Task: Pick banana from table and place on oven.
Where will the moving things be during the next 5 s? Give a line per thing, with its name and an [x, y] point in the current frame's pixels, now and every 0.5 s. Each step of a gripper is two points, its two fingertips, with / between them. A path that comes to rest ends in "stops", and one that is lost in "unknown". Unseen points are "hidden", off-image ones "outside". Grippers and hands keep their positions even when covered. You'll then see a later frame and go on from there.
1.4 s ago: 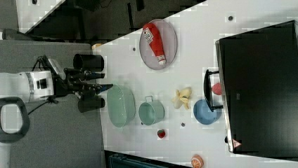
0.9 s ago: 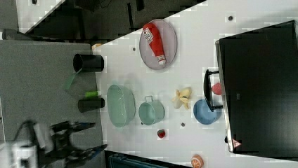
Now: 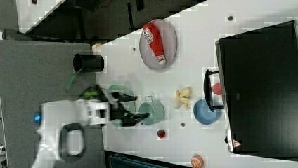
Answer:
peeled toy banana: [183, 97] [183, 97] [182, 96] [182, 95] [181, 93] [169, 92] [132, 90] [113, 90] [160, 93] [197, 94] [225, 91]
black robot gripper: [137, 98]/[149, 115] [154, 93]/[165, 108] [163, 93]/[173, 104] [169, 94]/[178, 102] [175, 95]/[182, 100] [164, 95]/[172, 99] [126, 94]/[136, 100] [106, 93]/[116, 101] [152, 95]/[163, 104] [188, 96]/[199, 105] [214, 96]/[226, 105]

